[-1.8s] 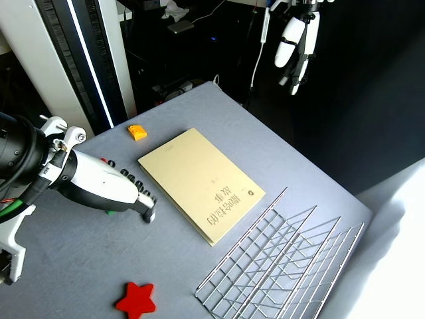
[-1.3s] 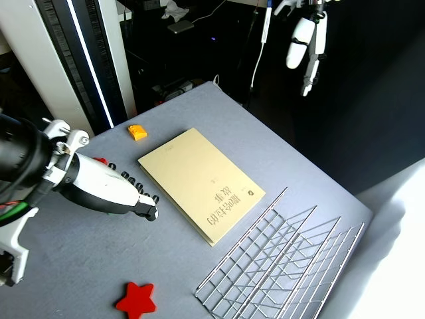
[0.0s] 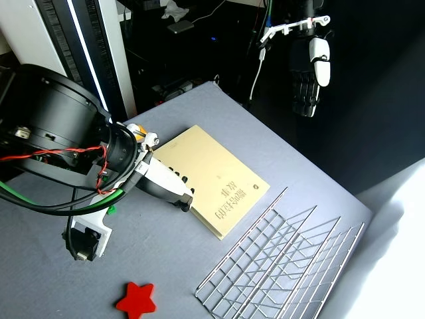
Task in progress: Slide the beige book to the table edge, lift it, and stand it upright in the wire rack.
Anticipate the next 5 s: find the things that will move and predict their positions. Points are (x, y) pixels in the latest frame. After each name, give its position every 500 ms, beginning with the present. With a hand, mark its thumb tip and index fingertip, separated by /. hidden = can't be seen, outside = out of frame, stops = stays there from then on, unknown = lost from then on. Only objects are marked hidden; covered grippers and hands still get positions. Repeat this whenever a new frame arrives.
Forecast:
beige book: (208, 178) (217, 171) (227, 159) (232, 152) (237, 149) (241, 147) (243, 145) (249, 141) (257, 135) (259, 134) (261, 132)
left robot hand: (154, 174)/(173, 193) (168, 166)/(184, 184) (184, 150)/(194, 167) (187, 135)/(194, 152) (188, 128)/(195, 144) (194, 128)/(202, 144) (200, 131)/(207, 146) (209, 126)/(214, 143) (220, 118)/(224, 135) (221, 116)/(225, 133) (218, 108)/(222, 125)
right robot hand: (324, 85)/(311, 116) (333, 84)/(311, 117) (311, 91)/(304, 114) (297, 96)/(298, 115) (294, 98)/(299, 116) (290, 98)/(301, 116) (282, 98)/(301, 117) (282, 98)/(304, 117) (287, 98)/(308, 118) (284, 98)/(308, 117) (290, 100)/(313, 118)

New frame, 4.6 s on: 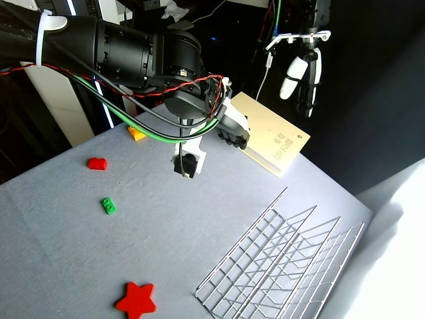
beige book: (259, 134) (261, 132) (262, 130) (263, 130) (263, 130) (263, 130) (262, 131) (262, 131) (263, 128) (276, 126) (293, 125)
left robot hand: (221, 116)/(225, 133) (217, 106)/(221, 123) (221, 104)/(224, 121) (217, 106)/(221, 122) (205, 130)/(214, 148) (189, 144)/(214, 166) (171, 159)/(198, 182) (158, 167)/(189, 196) (137, 173)/(171, 218) (135, 176)/(169, 225) (138, 179)/(172, 228)
right robot hand: (284, 98)/(307, 116) (292, 101)/(315, 118) (288, 108)/(311, 126) (289, 108)/(312, 126) (287, 114)/(309, 132) (284, 124)/(302, 138) (280, 129)/(297, 141) (282, 126)/(299, 140) (282, 122)/(297, 135) (295, 118)/(309, 131) (312, 114)/(325, 127)

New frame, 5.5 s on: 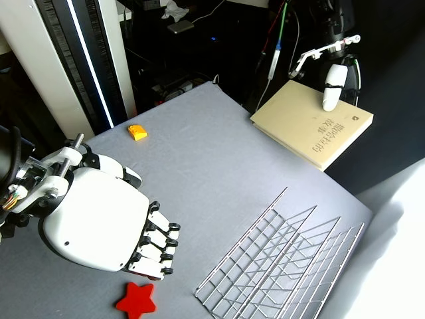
beige book: (310, 124) (339, 129) (373, 110) (374, 90) (351, 77) (329, 69) (313, 81) (309, 98) (297, 113) (285, 128) (278, 149)
left robot hand: (140, 182)/(175, 231) (139, 187)/(177, 237) (141, 189)/(179, 239) (138, 193)/(175, 243) (126, 214)/(161, 271) (116, 231)/(149, 293) (115, 232)/(150, 294) (117, 232)/(150, 293) (119, 230)/(151, 291) (121, 228)/(153, 290) (122, 228)/(155, 289)
right robot hand: (328, 110)/(341, 123) (347, 108)/(365, 116) (368, 84)/(388, 94) (363, 64)/(388, 72) (349, 57)/(375, 62) (332, 56)/(358, 59) (309, 80)/(336, 86) (305, 100)/(332, 109) (295, 116)/(322, 125) (284, 131)/(311, 142) (279, 150)/(306, 162)

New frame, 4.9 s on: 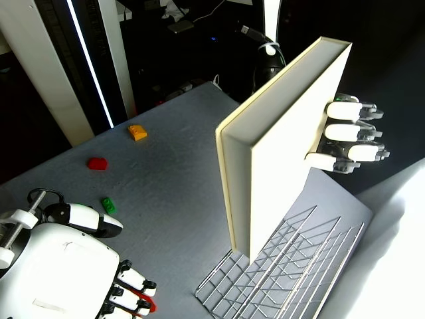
beige book: (278, 146) (280, 162) (286, 175) (280, 184) (274, 193) (271, 199) (274, 201) (277, 202) (282, 203) stops
metal wire rack: (282, 269) (282, 269) (282, 269) (278, 266) stops
left robot hand: (122, 228)/(155, 290) (123, 227)/(157, 288) (123, 227)/(157, 288) (123, 227)/(156, 287) (124, 226)/(155, 287) (124, 226)/(154, 286) (123, 226)/(153, 286) (122, 226)/(152, 286) (120, 226)/(150, 286) (119, 228)/(151, 287) (121, 215)/(159, 265)
right robot hand: (280, 147)/(306, 159) (279, 161)/(305, 174) (277, 171)/(306, 186) (271, 172)/(298, 192) (266, 172)/(289, 198) (263, 174)/(285, 202) (266, 176)/(288, 203) (268, 179)/(292, 204) (275, 154)/(322, 214) (292, 125)/(354, 198) (314, 94)/(385, 156)

